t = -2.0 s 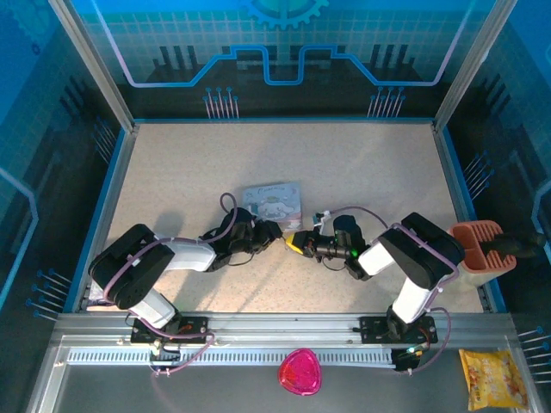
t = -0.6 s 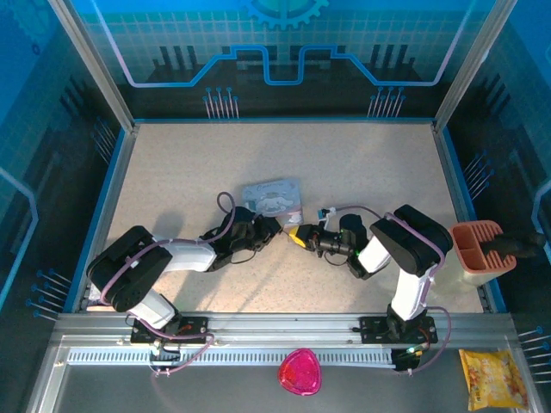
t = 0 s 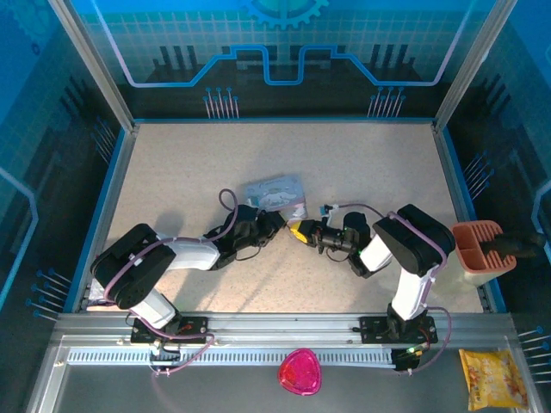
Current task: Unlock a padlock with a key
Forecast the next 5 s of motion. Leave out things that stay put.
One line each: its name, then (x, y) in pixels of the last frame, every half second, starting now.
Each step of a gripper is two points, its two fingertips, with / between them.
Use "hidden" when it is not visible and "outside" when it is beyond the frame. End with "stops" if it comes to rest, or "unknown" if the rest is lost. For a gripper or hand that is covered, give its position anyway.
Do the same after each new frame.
small black padlock: (282, 223) (284, 222) (284, 221) (285, 223) (284, 224) (275, 218) (271, 220) stops
small silver key: (290, 228) (292, 226) (291, 225) (290, 230) (288, 240) (288, 240) (288, 241) (287, 241) (285, 243) hidden (278, 218)
robot's left gripper: (285, 221)/(286, 219) (287, 222)/(288, 220) (287, 220)/(288, 218) (288, 223)/(289, 221) (287, 223)/(288, 221) (273, 214)/(276, 213) (272, 219)/(274, 218) (264, 229)/(273, 223) (253, 235)/(266, 228) (257, 232)/(268, 228) (269, 234)/(278, 241)
robot's right gripper: (294, 225)/(294, 225) (296, 223)/(296, 224) (294, 221)/(294, 221) (294, 222)/(294, 223) (294, 224)/(294, 225) (288, 222)/(295, 225) (285, 236)/(295, 236) (288, 239)/(295, 237) (293, 238)/(293, 238) (287, 228)/(288, 228) (286, 214)/(286, 214)

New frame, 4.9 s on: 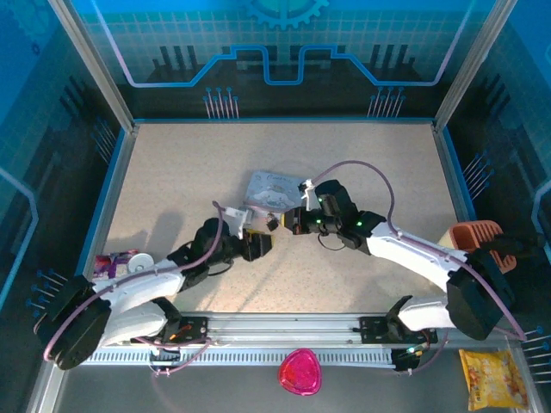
small silver key: (278, 220) (276, 213) (275, 214) (275, 216) (276, 218) (277, 218) hidden (294, 215) (301, 219) (304, 218) (299, 222)
robot's left gripper: (264, 232)/(274, 236) (272, 218)/(279, 225) (279, 218)/(283, 222) (280, 216)/(284, 220) (282, 218)/(282, 218) (282, 218)/(282, 218) (282, 208)/(282, 208) (291, 215)/(291, 215) (296, 215)/(296, 215) (298, 212)/(298, 212) (294, 217)/(294, 217)
robot's right gripper: (286, 217)/(286, 217) (286, 210)/(286, 210) (284, 212)/(285, 212) (283, 214)/(284, 214) (284, 216)/(284, 216) (290, 215)/(294, 216) (307, 214)/(312, 218) (310, 212)/(313, 219) (307, 214)/(309, 222) stops

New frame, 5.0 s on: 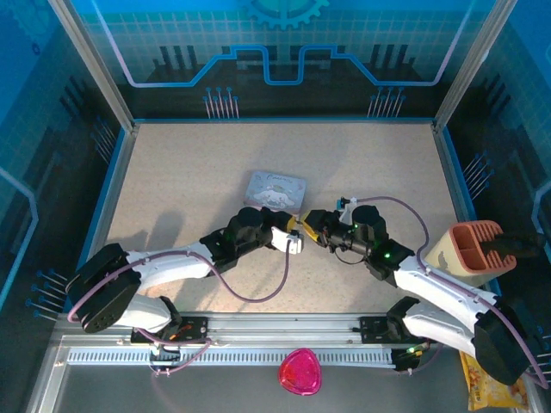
small silver key: (299, 222) (300, 222) (293, 217) (286, 213) (283, 211) (283, 209) stops
robot's left gripper: (294, 217)/(294, 217) (297, 220)/(297, 220) (297, 220)/(297, 220) (281, 200)/(288, 212) (266, 206)/(274, 207) (273, 204)/(278, 202) (276, 204)/(280, 202) (278, 202)/(278, 202) stops
robot's right gripper: (305, 215)/(307, 222) (304, 218)/(306, 224) (305, 221)/(305, 222) (307, 213)/(307, 213) (294, 203)/(294, 203) (291, 204)/(291, 204) (287, 206)/(288, 206) (287, 206)/(287, 206) (288, 207)/(293, 210) (285, 206)/(287, 208) (285, 206)/(287, 207)

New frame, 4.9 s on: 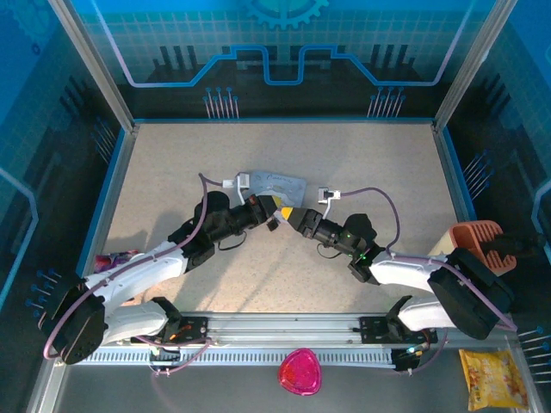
small silver key: (282, 206) (282, 205) (286, 205) (295, 211) (298, 213) (297, 213) (297, 214) (297, 215) (296, 222) (293, 233) (293, 237)
robot's left gripper: (279, 199)/(279, 199) (278, 196)/(278, 196) (268, 197)/(276, 194) (250, 220)/(263, 217) (261, 227)/(274, 226) (275, 213)/(288, 213) (270, 214)/(282, 214) (268, 215)/(279, 216) (271, 217)/(279, 217) (278, 220)/(285, 217) (281, 220)/(288, 216)
robot's right gripper: (285, 206)/(287, 207) (285, 206)/(285, 206) (288, 207)/(289, 207) (305, 216)/(305, 216) (304, 216)/(305, 217) (303, 215)/(303, 215) (303, 215)/(303, 215) (303, 216)/(303, 216) (305, 220)/(305, 221) (299, 235)/(300, 235) (299, 240)/(300, 240)

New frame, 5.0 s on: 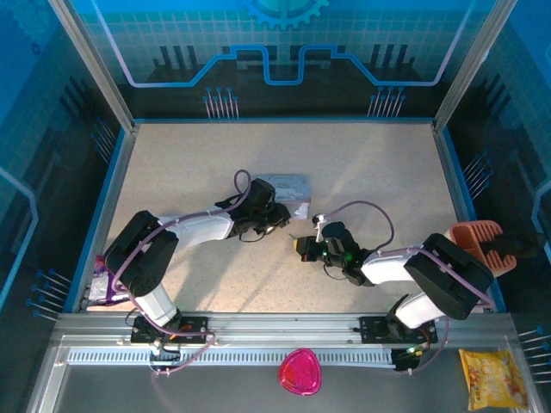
robot's right gripper: (299, 240)/(300, 240) (296, 232)/(297, 232) (298, 231)/(298, 231) (298, 231)/(299, 231) (300, 231)/(301, 231) (300, 230)/(300, 230) (299, 230)/(299, 230) (298, 229)/(299, 229) (296, 230)/(297, 230) (296, 230)/(297, 230) (298, 230)/(306, 229)

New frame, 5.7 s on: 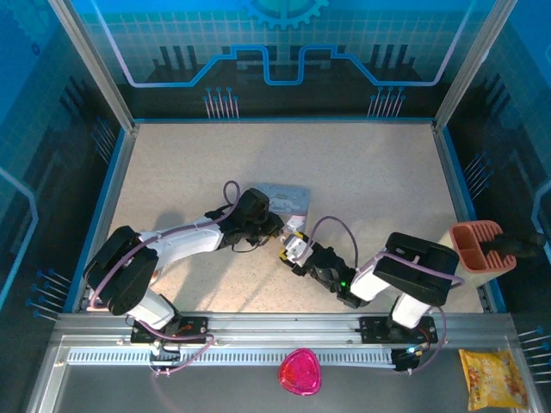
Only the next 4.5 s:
small black padlock: (277, 231) (278, 231) (278, 231) (279, 230) (280, 229) (284, 224) stops
small silver key: (282, 238) (283, 237) (283, 236) (283, 235) (283, 234) (289, 228) (289, 227) stops
robot's left gripper: (274, 230)/(280, 225) (275, 231)/(281, 226) (276, 230)/(282, 224) (276, 229)/(283, 224) (277, 227)/(283, 222) (282, 221)/(287, 216) stops
robot's right gripper: (286, 245)/(296, 234) (284, 239)/(293, 231) (284, 238)/(291, 232) (287, 236)/(291, 232) (283, 236)/(291, 230) (294, 227)/(299, 224) (297, 225)/(302, 224) (297, 223)/(301, 223) (293, 219)/(297, 219) (291, 218)/(294, 218)

